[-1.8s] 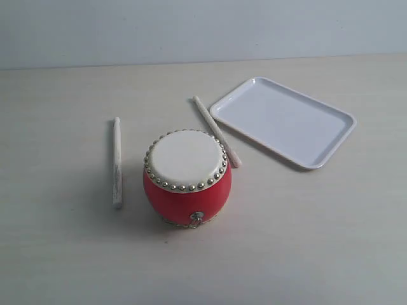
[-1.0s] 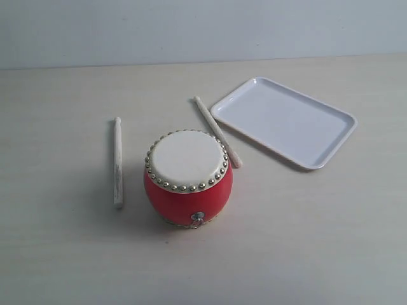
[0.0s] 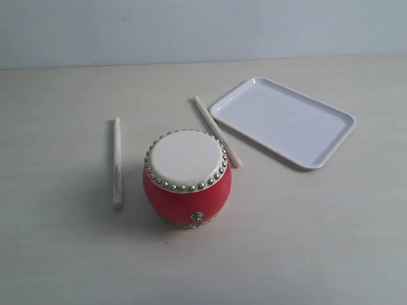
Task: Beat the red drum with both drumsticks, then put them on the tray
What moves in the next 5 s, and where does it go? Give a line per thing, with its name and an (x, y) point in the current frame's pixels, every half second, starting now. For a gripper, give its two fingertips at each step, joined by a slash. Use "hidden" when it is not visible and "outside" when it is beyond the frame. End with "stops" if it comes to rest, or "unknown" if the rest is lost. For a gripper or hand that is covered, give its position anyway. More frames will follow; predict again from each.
robot's left gripper: outside outside (17, 50)/(35, 47) (99, 127)/(115, 122) (111, 169)/(139, 163) (103, 165)/(131, 160) (103, 174)/(130, 169) (107, 170)/(134, 164) (104, 175)/(132, 169) (104, 175)/(131, 169) (105, 182)/(132, 176)

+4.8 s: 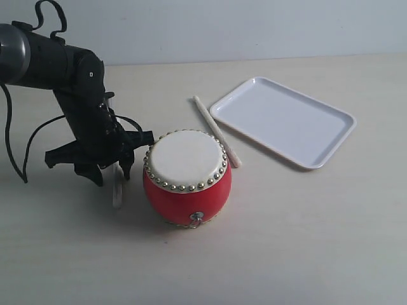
white drumstick: (117, 163) (114, 161) (112, 159) hidden hidden hidden hidden hidden (0, 149) (2, 139) (3, 139)
robot's left gripper: (103, 182)/(130, 176) (106, 183)/(131, 177) (109, 176)/(120, 174) (79, 144)/(91, 142) (5, 139)/(18, 136) outside outside outside outside outside/(1, 102) outside/(2, 103)

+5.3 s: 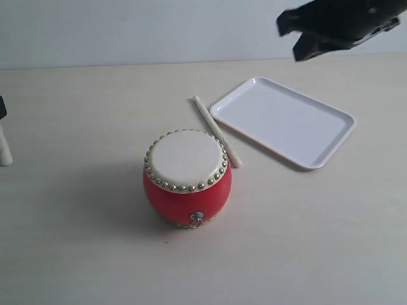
white drumstick: (3, 140) (3, 140) (3, 142) (3, 143) (2, 145) (2, 146) (2, 146) (2, 146) (2, 146) (2, 150) (2, 151)
robot's left gripper: outside/(3, 105) outside/(3, 105) outside/(3, 106) outside/(3, 107) outside/(4, 111) outside/(4, 111) outside/(4, 111) outside/(4, 111) outside/(4, 111) outside/(5, 116) outside/(5, 117)
robot's right gripper: (298, 53)/(298, 53) (262, 135)/(275, 127) (238, 134)/(253, 124) (229, 134)/(244, 126) (225, 141)/(242, 135) (222, 146)/(239, 141) (228, 143)/(244, 136) (243, 98)/(259, 91) (241, 125)/(256, 120) (244, 132)/(259, 127) (232, 131)/(250, 124)

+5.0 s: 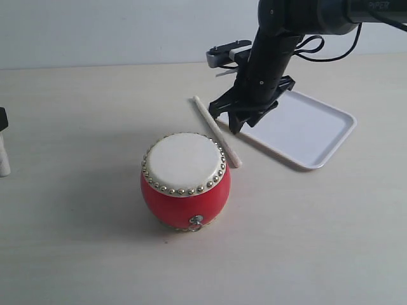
white drumstick: (2, 151) (2, 152) (2, 152) (2, 152) (2, 152) (2, 152) (2, 152) (1, 156) (13, 165) (33, 176) (48, 188)
white drumstick: (218, 132) (218, 132) (218, 132) (218, 132) (218, 132) (218, 132) (218, 132) (216, 103) (225, 112) (243, 150) (258, 183)
red drum: (186, 182) (186, 182) (184, 183) (183, 184) (182, 185) (181, 186) stops
robot's left gripper: outside/(5, 117) outside/(5, 117) outside/(5, 117) outside/(5, 117) outside/(5, 117) outside/(5, 117) outside/(5, 117) outside/(5, 117) (8, 144)/(21, 145) (17, 210)/(29, 215) (26, 216)/(37, 222)
robot's right gripper: (232, 131)/(250, 124) (224, 150)/(242, 144) (219, 150)/(236, 143) (219, 150)/(237, 143) (219, 150)/(237, 143) (223, 152)/(240, 143) (223, 157)/(240, 148) (228, 154)/(236, 151) (250, 90)/(259, 85) (298, 176)/(308, 169) (290, 218)/(299, 209)

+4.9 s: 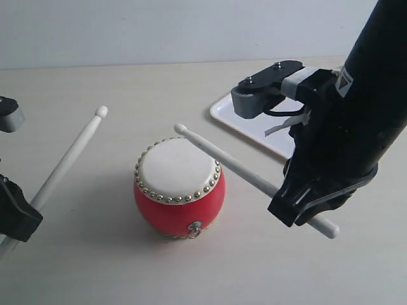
white drumstick: (50, 186) (43, 199) (42, 204) (46, 199) (59, 212) (51, 208) (14, 167) (13, 159) (12, 150) (38, 165) (101, 216)
white drumstick: (256, 180) (267, 195) (269, 195) (260, 183) (262, 158) (266, 162) (258, 223) (253, 218) (248, 213) (253, 195) (270, 159)
robot's left gripper: (26, 217)/(37, 223) (17, 237)/(27, 245) outside/(10, 252) (11, 238)/(21, 248) (21, 223)/(30, 234) (30, 236)/(37, 247) outside (44, 252)/(51, 263) outside/(3, 232) outside (72, 237)/(79, 247)
robot's right gripper: (291, 218)/(299, 208) (301, 239)/(310, 229) (304, 237)/(312, 227) (290, 214)/(299, 204) (295, 178)/(304, 169) (303, 184)/(313, 175) (285, 208)/(294, 199) (302, 191)/(311, 181) (278, 235)/(287, 227) (277, 238)/(285, 230) (304, 226)/(312, 216)

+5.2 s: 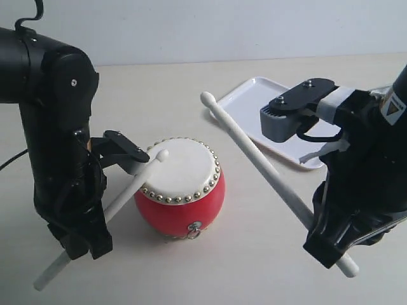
white drumstick: (102, 220) (39, 215) (13, 216) (76, 207) (98, 217) (75, 212) (22, 252) (53, 243) (73, 239) (78, 235) (85, 224)
white drumstick: (279, 184) (272, 215) (272, 208) (292, 190) (305, 192) (301, 193) (282, 199) (263, 210) (257, 217) (264, 223) (263, 234)
robot's left gripper: (75, 245)/(81, 255) (8, 257)/(15, 271) outside (73, 231)/(80, 241) (71, 257)/(77, 267) (52, 231)/(60, 243) outside (53, 304)/outside (50, 277)/(56, 290) (53, 280)/(59, 293) (64, 267)/(72, 279)
robot's right gripper: (314, 247)/(323, 236) (306, 268)/(314, 258) (305, 268)/(312, 258) (321, 239)/(330, 228) (338, 263)/(346, 252) (333, 255)/(341, 244) (313, 262)/(321, 252) (313, 272)/(320, 262) (283, 257)/(289, 246) (303, 276)/(309, 264) (300, 290)/(307, 279)

